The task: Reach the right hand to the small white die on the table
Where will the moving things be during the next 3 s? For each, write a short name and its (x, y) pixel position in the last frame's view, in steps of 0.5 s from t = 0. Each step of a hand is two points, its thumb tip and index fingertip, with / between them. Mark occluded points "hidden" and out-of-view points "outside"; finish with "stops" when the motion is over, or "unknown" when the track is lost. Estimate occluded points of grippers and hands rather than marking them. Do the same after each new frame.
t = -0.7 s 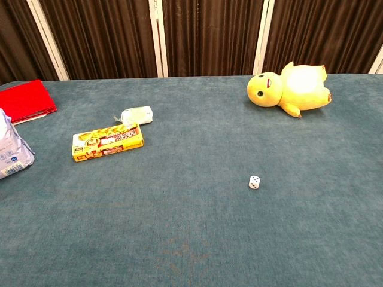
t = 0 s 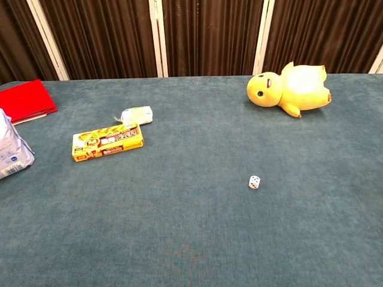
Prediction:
small white die: (254, 182) (254, 182) (254, 182) (254, 182) (254, 183) (254, 185) (254, 190)
robot hand: outside (325, 202)/(279, 155) (307, 213)/(262, 169) (296, 217)/(251, 175) (293, 221)/(248, 179) (299, 233)/(250, 190) (306, 247)/(252, 203)

